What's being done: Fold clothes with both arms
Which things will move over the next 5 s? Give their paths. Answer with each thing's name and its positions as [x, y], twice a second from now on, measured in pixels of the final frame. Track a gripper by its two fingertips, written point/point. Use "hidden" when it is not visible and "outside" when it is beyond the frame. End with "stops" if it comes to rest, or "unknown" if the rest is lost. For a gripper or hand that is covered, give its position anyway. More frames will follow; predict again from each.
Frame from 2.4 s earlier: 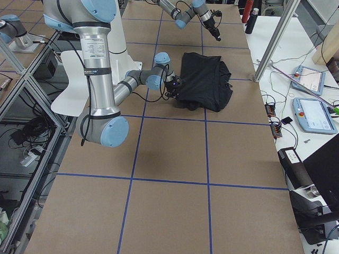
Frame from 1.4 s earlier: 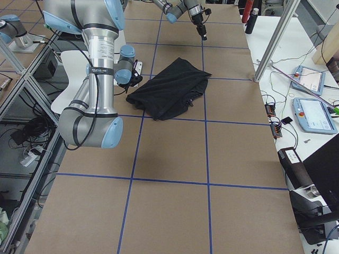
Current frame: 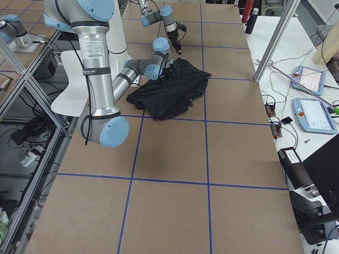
black garment: [171, 89] [171, 89] [171, 89] [171, 89] [171, 89] [174, 87] [183, 84] [193, 80] [203, 76] stops
robot's left gripper: [178, 54]/[180, 55] [177, 55]/[179, 57] [177, 58]/[178, 60] [177, 59]/[178, 61] [178, 60]/[178, 61] [183, 57]/[183, 57] [203, 50]/[203, 50] [227, 53]/[227, 53] [234, 52]/[235, 53] [221, 42]/[222, 46] [214, 36]/[215, 39]
robot's right gripper: [178, 78]/[168, 86] [182, 84]/[172, 92] [183, 85]/[173, 93] [183, 85]/[173, 93] [183, 85]/[173, 94] [183, 85]/[173, 94] [184, 85]/[174, 93] [185, 85]/[175, 94] [187, 82]/[177, 91] [177, 75]/[170, 84] [169, 75]/[167, 83]

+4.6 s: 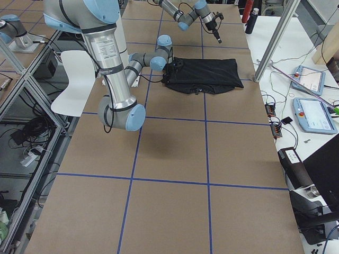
black garment: [203, 76] [203, 76] [203, 76] [203, 76] [203, 76] [198, 77] stops
robot's left gripper: [219, 41]/[220, 44] [214, 36]/[215, 39] [213, 35]/[214, 38] [213, 35]/[214, 39] [212, 36]/[214, 39] [212, 36]/[214, 39] [212, 36]/[214, 39] [212, 35]/[213, 37] stops
robot's right gripper: [175, 75]/[169, 84] [168, 76]/[167, 83] [167, 78]/[168, 83] [166, 81]/[167, 83] [166, 81]/[166, 81] [159, 86]/[159, 86] [159, 84]/[159, 87] [166, 80]/[165, 88] [168, 81]/[168, 89] [167, 84]/[169, 91] [166, 86]/[169, 93]

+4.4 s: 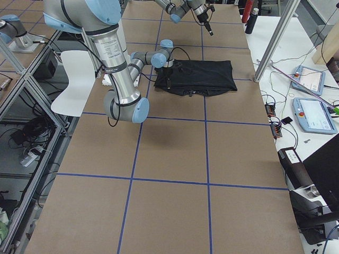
robot's left gripper: [211, 34]/[212, 36] [210, 34]/[211, 36] [210, 34]/[211, 36] [206, 32]/[206, 34] [203, 30]/[204, 32] stops
robot's right gripper: [167, 84]/[169, 91] [167, 86]/[169, 93] [164, 91]/[167, 98] [169, 82]/[172, 89] [172, 82]/[174, 88] [171, 84]/[174, 90] [173, 87]/[176, 92] [176, 92]/[179, 97] [180, 85]/[183, 91] [189, 83]/[191, 89] [198, 88]/[201, 94]

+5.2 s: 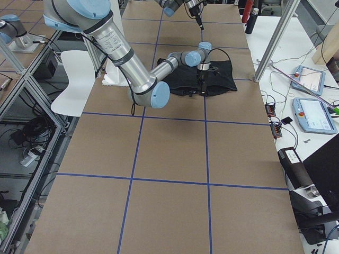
robot's left gripper: [202, 29]/[202, 31] [202, 29]/[202, 31] [202, 29]/[202, 31] [202, 29]/[202, 31] [202, 29]/[202, 31] [202, 29]/[202, 30] [202, 29]/[202, 30] [202, 28]/[202, 30] [202, 28]/[202, 30] [201, 29]/[202, 30] [187, 39]/[189, 38]
robot's right gripper: [199, 90]/[202, 96] [193, 83]/[191, 90] [184, 77]/[175, 84] [174, 78]/[164, 83] [168, 79]/[158, 85] [167, 82]/[157, 87] [167, 84]/[157, 88] [164, 86]/[160, 88] [164, 86]/[161, 87] [163, 84]/[162, 84] [159, 85]/[158, 85]

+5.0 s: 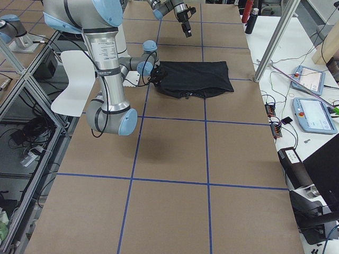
black garment: [193, 79] [193, 79] [192, 79] [191, 79] [191, 79] [190, 78] [188, 78] [182, 75] [178, 74] [174, 72] [172, 72]
robot's left gripper: [187, 39]/[189, 38] [166, 51]/[169, 51] [156, 58]/[159, 60] [154, 61]/[156, 63] [155, 63]/[156, 64] [155, 63]/[155, 63] [152, 55]/[152, 55] [149, 47]/[149, 47] [143, 39]/[143, 39] [142, 33]/[142, 33] [149, 38]/[149, 38]
robot's right gripper: [159, 85]/[158, 85] [158, 86]/[157, 86] [157, 85]/[156, 86] [157, 85]/[156, 86] [157, 85]/[156, 86] [157, 86]/[156, 86] [156, 81]/[156, 82] [149, 73]/[148, 74] [140, 66]/[140, 66] [143, 64]/[143, 64] [156, 67]/[155, 67]

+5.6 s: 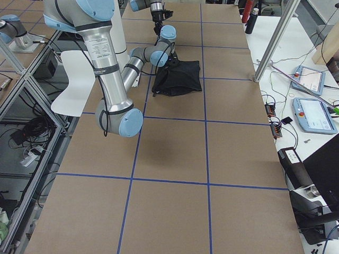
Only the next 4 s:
robot's left gripper: [162, 43]/[162, 43] [177, 49]/[177, 49] [197, 53]/[199, 53] [208, 49]/[213, 49] [204, 40]/[208, 41] [198, 26]/[197, 29] [199, 8]/[194, 13] outside/[193, 1] outside
robot's right gripper: [167, 70]/[167, 70] [175, 75]/[175, 76] [197, 85]/[195, 86] [219, 81]/[210, 88] [216, 87]/[207, 95] [209, 109]/[202, 121] [200, 141]/[196, 157] [184, 160]/[184, 179] [181, 163]/[181, 182]

